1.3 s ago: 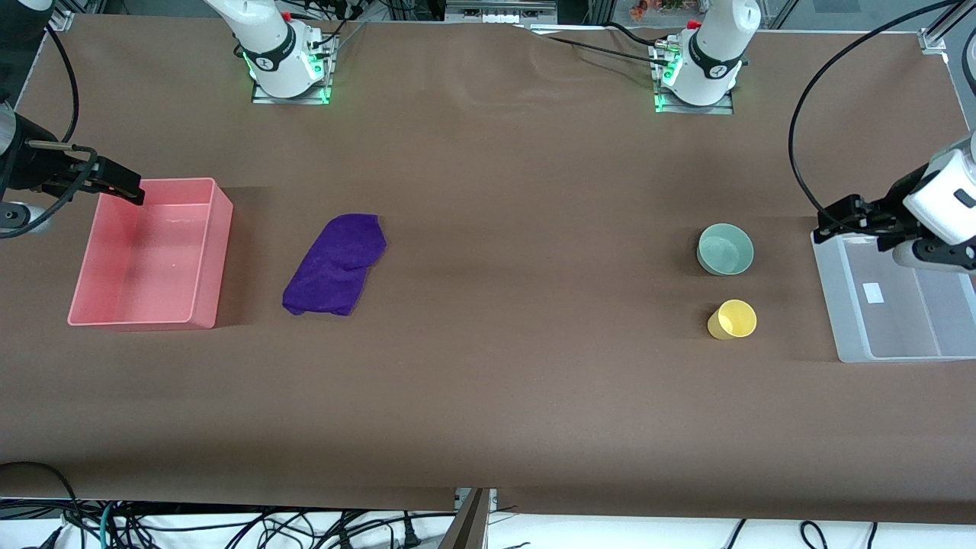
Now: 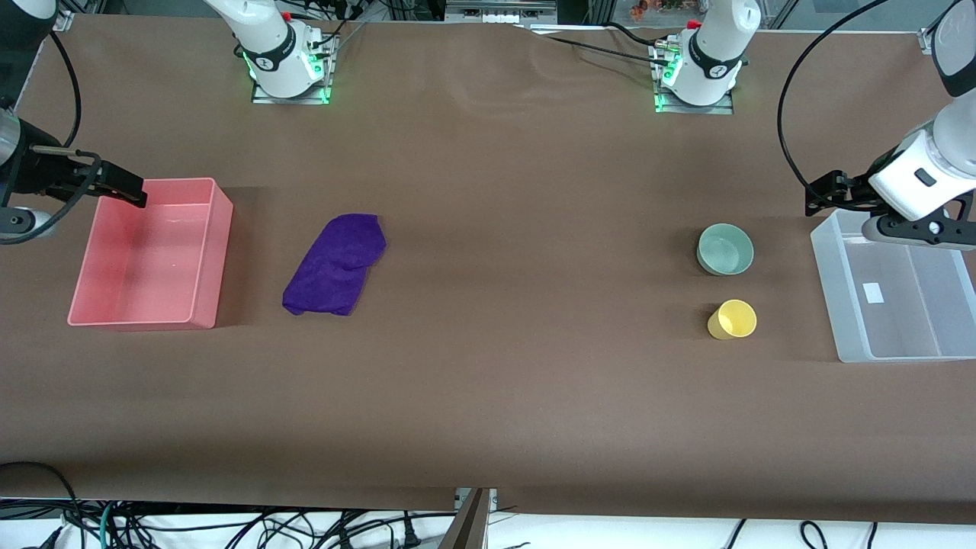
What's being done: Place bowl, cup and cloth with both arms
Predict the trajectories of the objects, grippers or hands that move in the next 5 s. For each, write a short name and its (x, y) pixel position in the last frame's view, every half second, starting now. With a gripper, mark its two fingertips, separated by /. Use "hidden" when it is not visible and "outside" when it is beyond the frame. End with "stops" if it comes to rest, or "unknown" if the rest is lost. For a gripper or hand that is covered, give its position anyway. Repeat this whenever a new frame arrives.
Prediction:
purple cloth: (336, 265) (336, 265) (336, 265) (336, 265) (339, 264) (339, 263) (300, 267) (162, 243) (129, 239) (164, 255) (166, 256)
green bowl: (724, 249) (724, 249) (724, 249) (724, 249) (740, 251) (766, 253) (868, 251) (878, 275) (880, 285) (880, 285) hidden
robot's left gripper: (809, 210)/(868, 216) (802, 213)/(856, 221) (764, 244)/(807, 255) (731, 260)/(757, 268) (743, 268)/(747, 270) (786, 265)/(788, 265) (895, 266)/(896, 267) (904, 291)/(906, 291) (900, 297)/(918, 306) (866, 287)/(910, 307) (750, 314)/(790, 320)
robot's right gripper: (77, 198)/(141, 201) (111, 224)/(169, 226) (192, 257)/(238, 259) (291, 273)/(331, 272) (312, 283)/(350, 280) (324, 285)/(338, 284) (279, 276)/(282, 275) (123, 243)/(127, 242) (110, 240)/(113, 239) (90, 255)/(120, 243) (96, 229)/(149, 217)

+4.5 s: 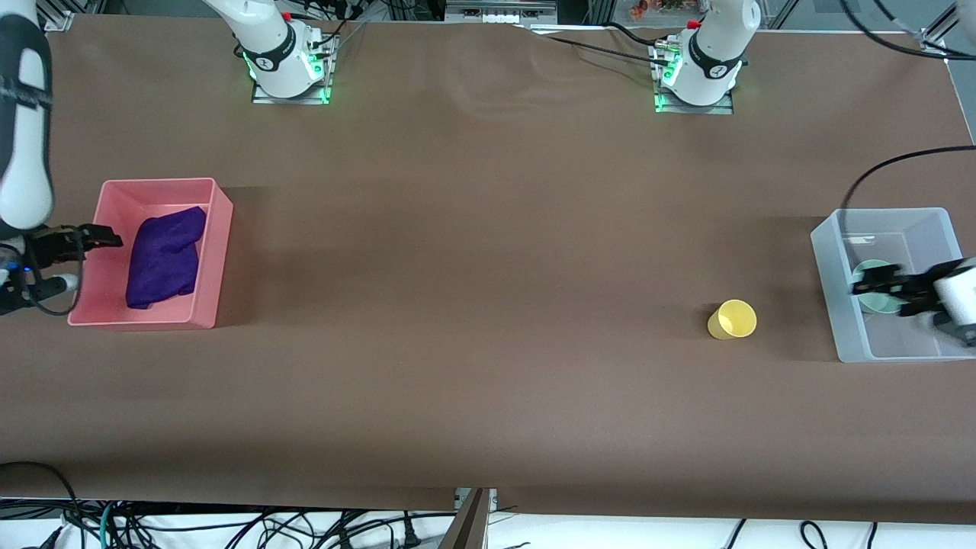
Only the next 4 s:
yellow cup: (732, 319) (732, 318) (734, 316) (783, 298) (879, 271) (900, 273) (884, 287) stops
robot's left gripper: (855, 289)/(899, 308) (747, 315)/(786, 321) (744, 314)/(758, 316) (783, 303)/(784, 303) (924, 265)/(926, 266) (917, 280)/(919, 280) (924, 283)/(954, 295) (881, 257)/(939, 271) (816, 217)/(877, 225)
robot's right gripper: (86, 254)/(118, 242) (96, 227)/(151, 215) (52, 187)/(120, 175) (53, 181)/(119, 173) (61, 184)/(125, 176) (53, 184)/(117, 177) stops

